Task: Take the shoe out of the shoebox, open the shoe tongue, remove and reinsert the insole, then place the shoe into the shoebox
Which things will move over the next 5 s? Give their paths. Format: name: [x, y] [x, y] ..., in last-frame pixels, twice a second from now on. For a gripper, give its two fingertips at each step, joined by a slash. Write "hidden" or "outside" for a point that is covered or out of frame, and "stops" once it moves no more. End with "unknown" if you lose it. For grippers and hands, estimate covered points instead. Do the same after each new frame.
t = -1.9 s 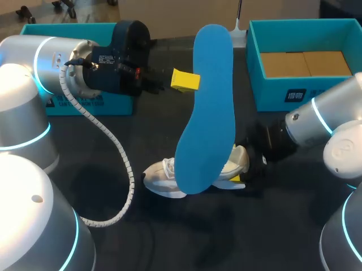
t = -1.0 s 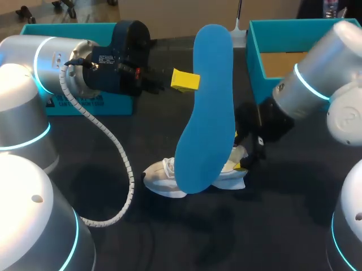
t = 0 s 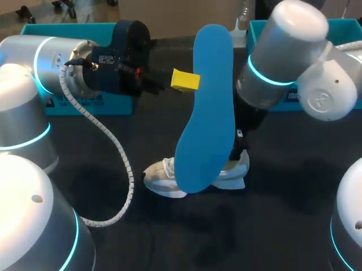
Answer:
white sneaker: [196, 172] [196, 172] [196, 172] [196, 172] [196, 170] [193, 160] [190, 150] [193, 148] [197, 149] [201, 156] [202, 160]
robot's right gripper: [228, 160]/[223, 134] [226, 163]/[222, 137] [219, 161]/[215, 134] [217, 167]/[212, 144] [212, 163]/[211, 156] [212, 155]/[212, 155] [210, 154]/[210, 153] [210, 158]/[211, 157] [212, 164]/[213, 164] [216, 168]/[218, 168] [208, 171]/[220, 172]

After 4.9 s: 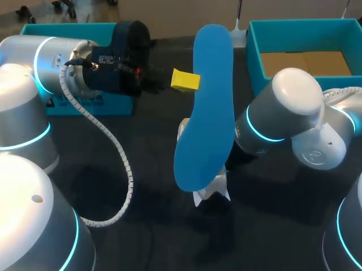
blue and black insole: [208, 113] [208, 113] [208, 113] [208, 113] [208, 113] [208, 113] [208, 113] [203, 109] [192, 105] [190, 103] [189, 103]
robot's left gripper: [200, 83]/[200, 82] [200, 83]/[200, 82] [200, 83]/[200, 82] [200, 83]/[200, 82] [200, 83]/[200, 82] [200, 83]/[200, 82] [200, 83]/[200, 82] [197, 87]/[196, 87] [182, 94]/[181, 95] [179, 98]/[179, 99] [179, 99]/[179, 100]
robot's right gripper: [212, 171]/[221, 171] [203, 168]/[229, 171] [204, 158]/[229, 164] [217, 147]/[239, 154] [218, 123]/[236, 138] [228, 116]/[238, 134] [241, 104]/[245, 125] stops

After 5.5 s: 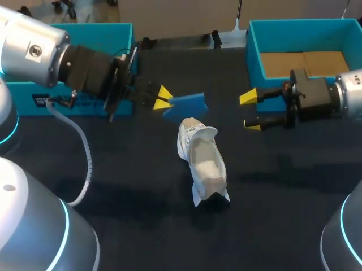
blue and black insole: [186, 107] [183, 103] [182, 102] [182, 105] [186, 103] [191, 102] [196, 102] [201, 106] [208, 104] [210, 107] [213, 113]
robot's left gripper: [175, 104]/[175, 105] [171, 102]/[170, 102] [171, 99]/[170, 100] [172, 104]/[171, 104] [176, 103]/[175, 103] [179, 107]/[179, 108] [187, 110]/[186, 111] [194, 111]/[194, 112] [202, 116]/[201, 116] [205, 115]/[201, 119] [190, 94]/[171, 111]
robot's right gripper: [240, 103]/[244, 124] [240, 103]/[244, 124] [240, 103]/[244, 124] [240, 103]/[244, 124] [238, 96]/[240, 119] [235, 94]/[237, 117] [227, 85]/[228, 110] [214, 81]/[215, 104] [211, 88]/[211, 93] [211, 93]/[211, 94] [215, 100]/[215, 101]

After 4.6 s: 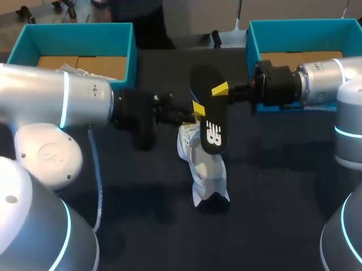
blue and black insole: [210, 108] [214, 115] [209, 119] [206, 120] [207, 119] [206, 119] [205, 120] [205, 120] [207, 120] [209, 119] [211, 119]
robot's left gripper: [203, 113]/[197, 119] [190, 88]/[168, 106] [192, 82]/[162, 98] [202, 75]/[169, 93] [208, 77]/[173, 91] [213, 81]/[176, 90] [216, 83]/[179, 91] [217, 83]/[180, 91] [217, 84]/[180, 91] [222, 77]/[185, 87] [208, 76]/[173, 90]
robot's right gripper: [212, 95]/[212, 96] [215, 101]/[215, 102] [210, 106]/[210, 107] [206, 107]/[206, 108] [208, 106]/[208, 107] [208, 105]/[208, 106] [204, 105]/[204, 106] [205, 107]/[205, 108] [208, 107]/[209, 108] [210, 106]/[210, 107] [212, 105]/[212, 106]

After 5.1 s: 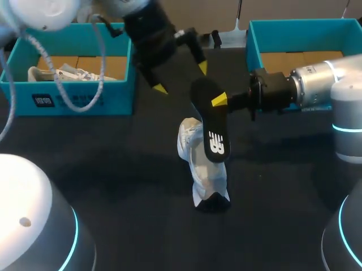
blue and black insole: [212, 119] [212, 123] [212, 120] [212, 119] [212, 120] [207, 119] [201, 118] [197, 117] [195, 118] stops
robot's left gripper: [201, 73]/[168, 90] [192, 70]/[163, 93] [190, 76]/[164, 98] [188, 78]/[170, 100] [185, 78]/[173, 102] [183, 76]/[174, 100] [188, 77]/[182, 101] [196, 80]/[193, 101] [200, 91]/[199, 98] [203, 95]/[203, 97] [202, 99]/[202, 101]
robot's right gripper: [212, 105]/[212, 106] [213, 109]/[213, 110] [213, 106]/[213, 107] [213, 105]/[214, 106] [213, 105]/[213, 106] [209, 104]/[209, 106] [205, 103]/[205, 105] [199, 104]/[199, 105] [197, 104]/[197, 105] [197, 103]/[197, 104] [202, 102]/[203, 113]

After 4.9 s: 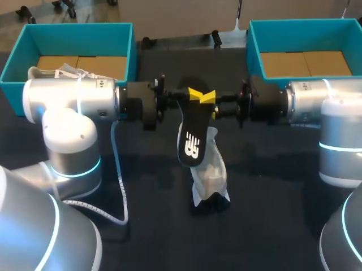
blue and black insole: [195, 120] [188, 118] [185, 116] [183, 114] [181, 112] [179, 111] [179, 111] [179, 109] [178, 107] [178, 111] [179, 117]
robot's left gripper: [202, 98]/[202, 100] [198, 97]/[198, 99] [197, 96]/[197, 98] [198, 99]/[197, 101] [195, 97]/[195, 99] [195, 97]/[195, 99] [195, 97]/[195, 99] [195, 97]/[195, 99] [197, 100]/[197, 102] [198, 109]/[198, 111] [199, 114]/[199, 117]
robot's right gripper: [200, 102]/[200, 110] [214, 100]/[221, 118] [213, 100]/[222, 119] [226, 103]/[236, 110] [230, 111]/[237, 103] [231, 121]/[237, 101] [238, 131]/[240, 106] [242, 128]/[241, 103] [242, 128]/[240, 103] [241, 129]/[236, 100] [244, 134]/[237, 104]

